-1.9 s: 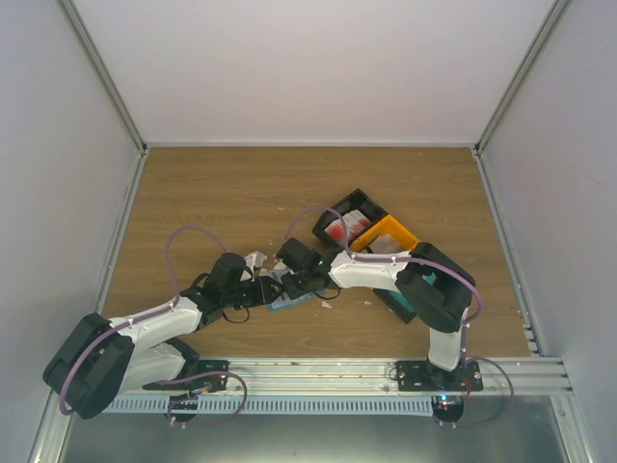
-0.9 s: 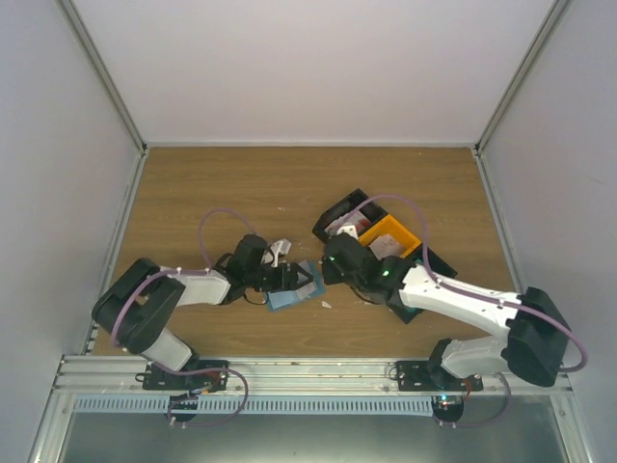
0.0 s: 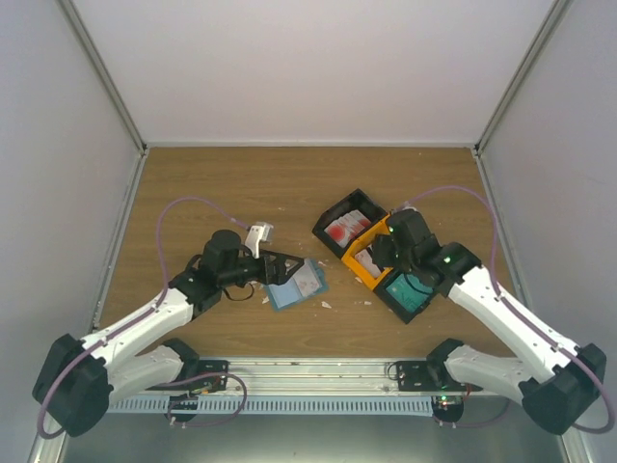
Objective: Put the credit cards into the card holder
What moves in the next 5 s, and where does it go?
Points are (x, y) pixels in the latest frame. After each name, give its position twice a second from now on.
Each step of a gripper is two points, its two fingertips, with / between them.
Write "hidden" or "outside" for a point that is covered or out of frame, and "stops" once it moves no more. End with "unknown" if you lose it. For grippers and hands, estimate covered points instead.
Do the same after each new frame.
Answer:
white card with red circles: (346, 228) (346, 228) (346, 228) (346, 228) (346, 228) (346, 228) (345, 228) (340, 224) (339, 210) (330, 237) (325, 248)
robot's left gripper: (281, 256)/(303, 262) (285, 248)/(308, 253) (301, 247)/(318, 243) (316, 238)/(327, 233) (319, 244)/(327, 240) (321, 242)/(329, 239) (321, 241)/(329, 237) (319, 241)/(330, 237) (314, 226)/(329, 222) (298, 240)/(312, 237) (308, 260)/(313, 256)
robot's right gripper: (373, 244)/(396, 246) (355, 229)/(378, 227) (336, 226)/(351, 222) (338, 223)/(350, 218) (337, 229)/(342, 226) (336, 226)/(339, 225) (333, 235)/(338, 234) (337, 229)/(337, 229) (341, 201)/(341, 200) (332, 237)/(332, 237) (328, 244)/(328, 244)

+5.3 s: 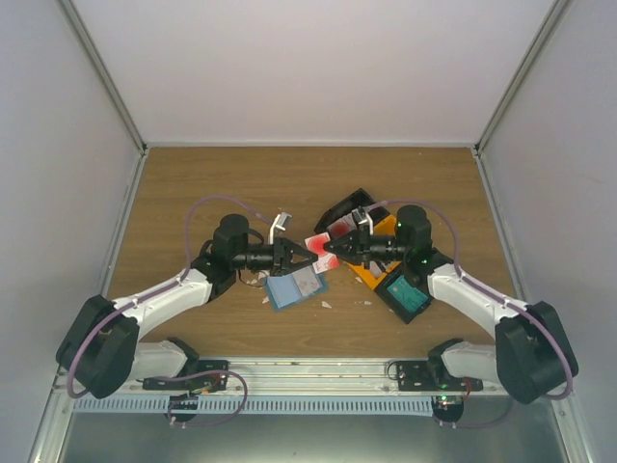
white card with red circles: (322, 252) (323, 255) (323, 264) (310, 276) (304, 280) (301, 282) (297, 285) (294, 287) stops
robot's left gripper: (316, 260)/(317, 258) (316, 260)/(316, 259) (293, 266)/(304, 261) (266, 288)/(275, 285) (266, 292)/(274, 290) (270, 290)/(277, 288) (270, 292)/(275, 290) (271, 292)/(275, 290) (273, 294)/(277, 293) (271, 295)/(276, 294) (268, 280)/(274, 279)
robot's right gripper: (324, 247)/(324, 248) (326, 250)/(327, 250) (326, 258)/(326, 258) (308, 272)/(308, 272) (307, 275)/(308, 275) (298, 276)/(299, 276) (298, 280)/(298, 280) (288, 278)/(296, 281) (280, 281)/(294, 282) (284, 275)/(305, 274) (311, 245)/(335, 242)

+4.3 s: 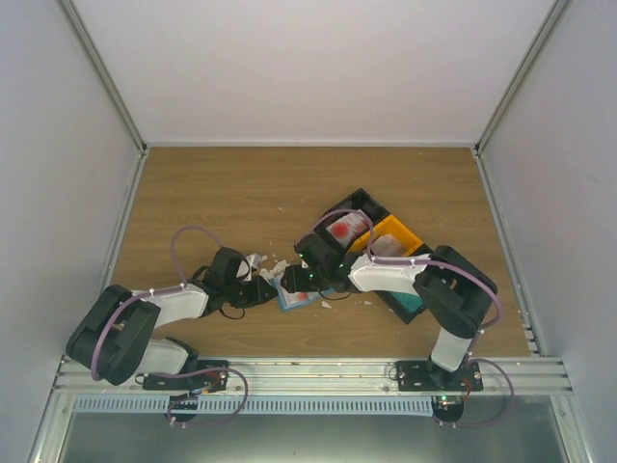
white card with red circles: (348, 229) (348, 229) (348, 229) (348, 229) (348, 229) (348, 229) (348, 229) (347, 229) (343, 227) (338, 218) (328, 219)
robot's left gripper: (273, 295)/(277, 293) (269, 287)/(274, 286) (271, 274)/(279, 272) (298, 247)/(307, 243) (316, 244)/(324, 240) (321, 241)/(327, 237) (322, 241)/(328, 238) (322, 241)/(329, 238) (322, 241)/(329, 238) (322, 242)/(330, 238) (308, 236)/(322, 231)
robot's right gripper: (281, 282)/(299, 282) (298, 254)/(321, 251) (339, 216)/(353, 215) (335, 216)/(345, 213) (334, 221)/(348, 217) (335, 225)/(347, 221) (333, 228)/(343, 225) (327, 235)/(335, 231) (328, 237)/(334, 235) (336, 222)/(336, 222) (335, 202)/(336, 202)

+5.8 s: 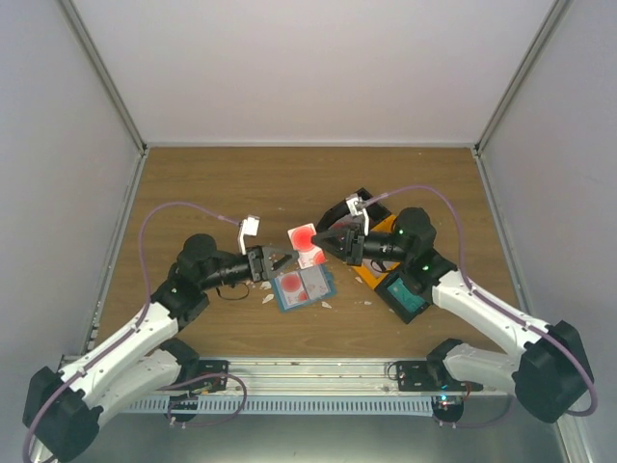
white card with red circles: (307, 245) (298, 253) (292, 271) (290, 280) (291, 283) (294, 286) (299, 286) (302, 287) stops
robot's left gripper: (291, 253)/(297, 254) (298, 261)/(298, 261) (293, 272)/(294, 272) (290, 290)/(291, 289) (293, 287)/(293, 286) (296, 291)/(297, 291) (300, 294)/(300, 293) (300, 297)/(300, 296) (303, 295)/(303, 295) stops
robot's right gripper: (313, 239)/(313, 239) (305, 245)/(305, 245) (318, 258)/(329, 255) (326, 279)/(344, 275) (321, 280)/(338, 275) (325, 283)/(336, 280) (326, 284)/(336, 282) (326, 285)/(335, 283) (325, 285)/(334, 283) (323, 284)/(330, 283) (323, 285)/(327, 284)

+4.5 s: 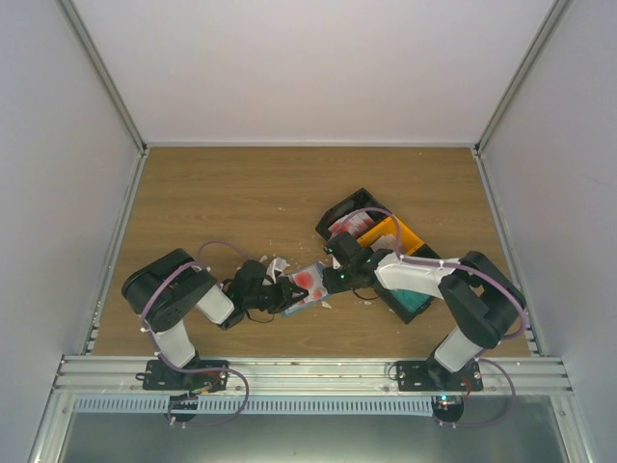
blue card holder: (302, 289) (299, 290) (295, 294) (290, 297) (288, 300) (279, 305) (266, 311) (256, 316) (261, 309) (270, 303) (273, 302)
white card with red circles: (290, 295) (287, 296) (283, 299) (278, 302) (275, 304) (265, 307) (253, 312) (243, 318) (248, 310) (257, 303) (260, 302)
white card with red circles: (307, 286) (307, 286) (304, 289) (301, 293) (298, 296) (288, 302) (275, 309) (264, 314) (270, 308) (280, 302) (284, 301)
robot's left gripper: (307, 294)/(307, 293) (305, 294)/(307, 293) (301, 299)/(306, 295) (294, 303)/(306, 295) (292, 305)/(308, 298) (278, 312)/(293, 304) (266, 318)/(285, 311) (253, 324)/(269, 318) (256, 317)/(270, 311) (255, 308)/(280, 301) (263, 305)/(277, 302)
robot's right gripper: (323, 284)/(330, 283) (322, 285)/(327, 284) (319, 288)/(324, 289) (317, 292)/(322, 292) (316, 294)/(321, 294) (316, 299)/(322, 299) (312, 295)/(321, 295) (304, 299)/(314, 297) (306, 298)/(316, 297) (308, 295)/(319, 294) (303, 298)/(314, 296)

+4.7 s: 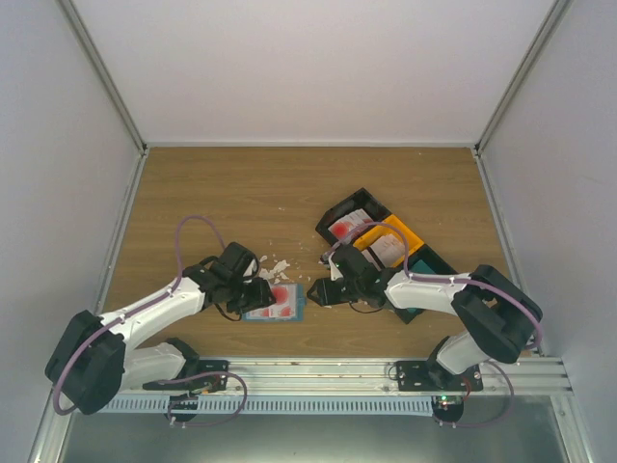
robot's left gripper: (259, 305)/(275, 300) (268, 305)/(279, 302) (276, 305)/(285, 303) (275, 302)/(288, 300) (255, 284)/(275, 279) (243, 306)/(257, 300) (250, 303)/(261, 299) (251, 304)/(260, 301) (253, 305)/(262, 301) (259, 306)/(268, 302) (268, 304)/(276, 299)
robot's right gripper: (308, 295)/(319, 293) (302, 302)/(311, 300) (302, 303)/(308, 302) (304, 300)/(311, 299) (287, 289)/(299, 284) (266, 307)/(277, 303) (272, 304)/(278, 303) (274, 305)/(277, 304) (274, 305)/(277, 304) (279, 304)/(282, 304) (283, 301)/(286, 301)

